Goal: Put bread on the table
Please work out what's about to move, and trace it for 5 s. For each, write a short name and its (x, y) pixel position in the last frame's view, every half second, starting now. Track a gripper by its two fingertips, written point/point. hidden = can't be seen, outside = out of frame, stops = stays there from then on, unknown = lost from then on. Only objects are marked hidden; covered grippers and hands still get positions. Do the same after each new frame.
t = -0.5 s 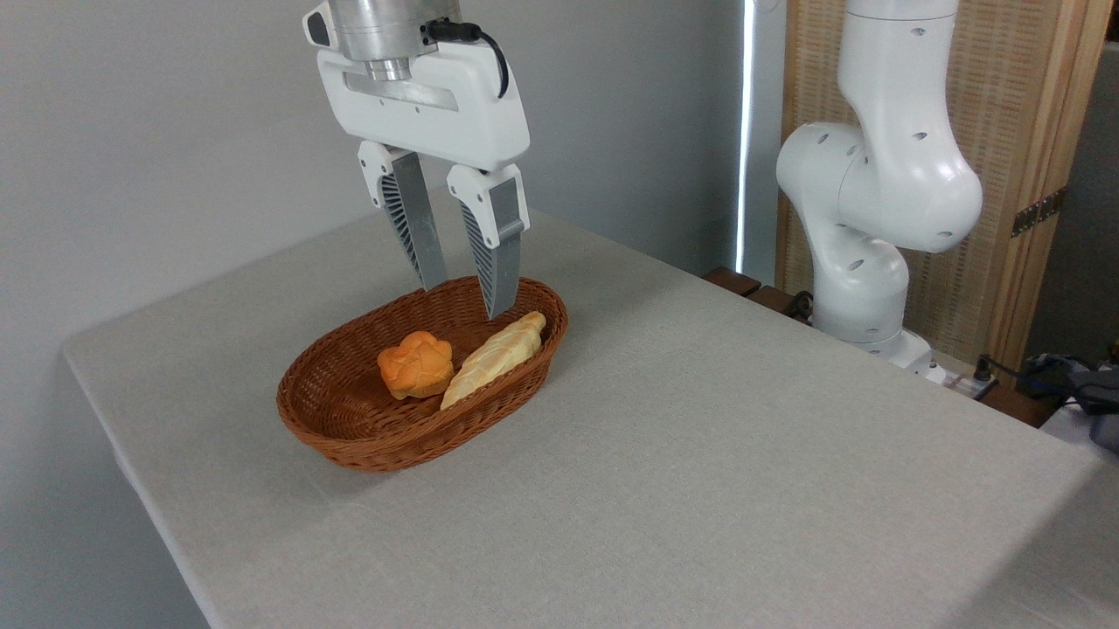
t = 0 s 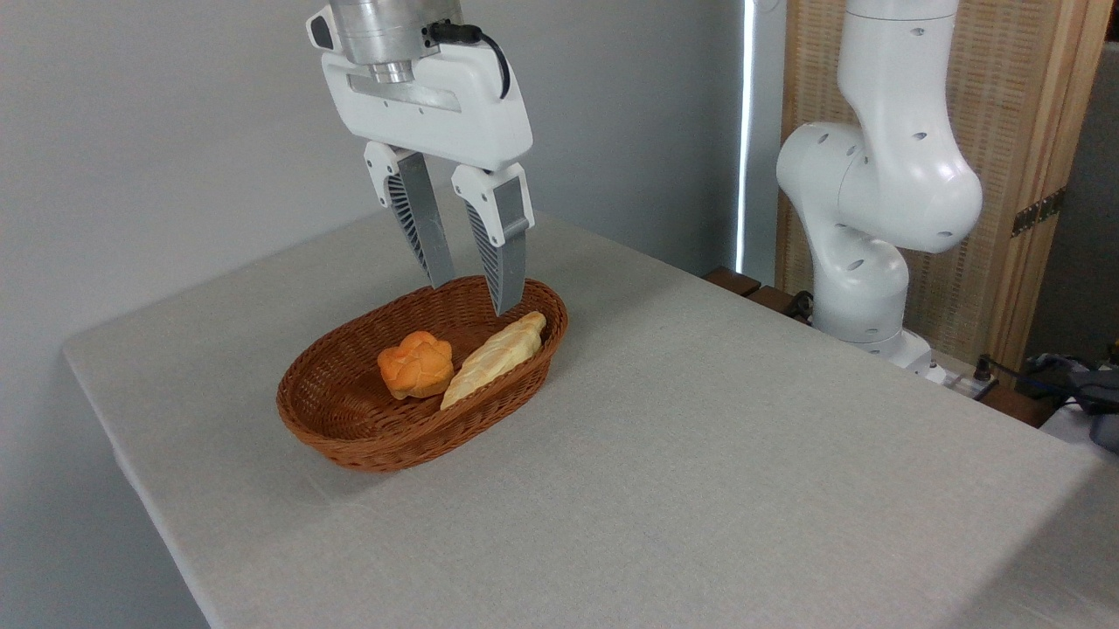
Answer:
round orange bread roll: (416, 365) (416, 365) (416, 365) (416, 365) (416, 365) (416, 365) (415, 366) (412, 367) (410, 367) (405, 359) (392, 331)
robot gripper: (437, 287)/(500, 314) (423, 290)/(474, 322) (409, 294)/(448, 330) (405, 302)/(441, 341) (400, 310)/(434, 352) (399, 330)/(430, 372) (409, 343)/(434, 383) (413, 352)/(433, 385) (412, 352)/(430, 381) (405, 341)/(421, 366) (391, 310)/(411, 338)

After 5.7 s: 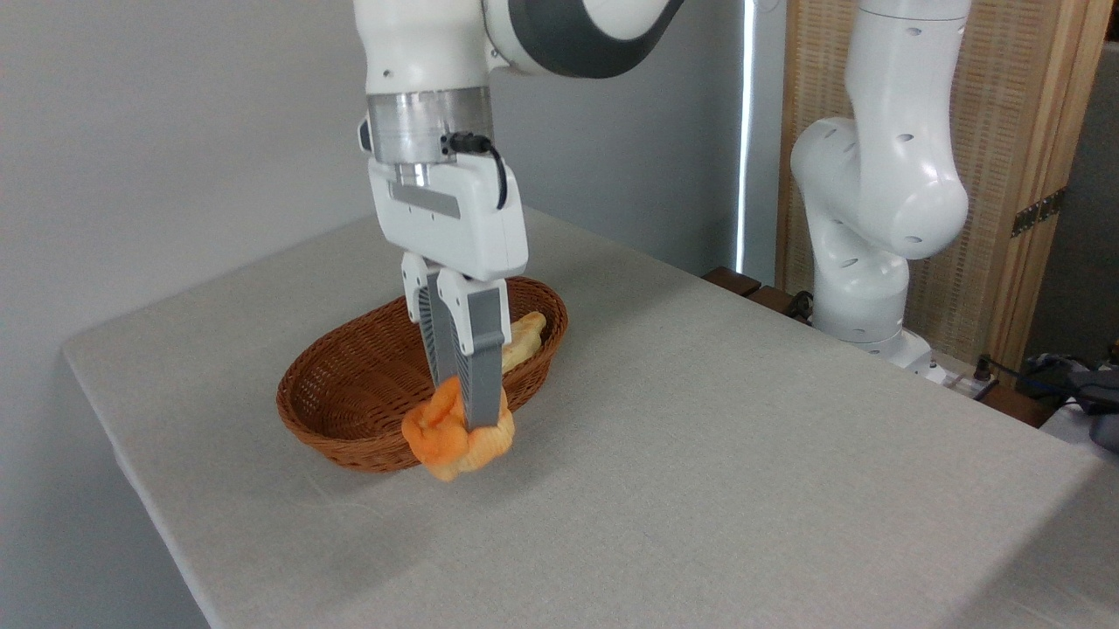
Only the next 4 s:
round orange bread roll: (458, 428) (474, 461) (478, 481) (486, 503) stops
robot gripper: (451, 402)/(481, 428) (467, 439)/(498, 465) (464, 441)/(502, 471) (461, 442)/(504, 472) (452, 395)/(503, 426) (443, 336)/(502, 368) (434, 277)/(502, 310) (427, 274)/(492, 309) (421, 285)/(481, 321)

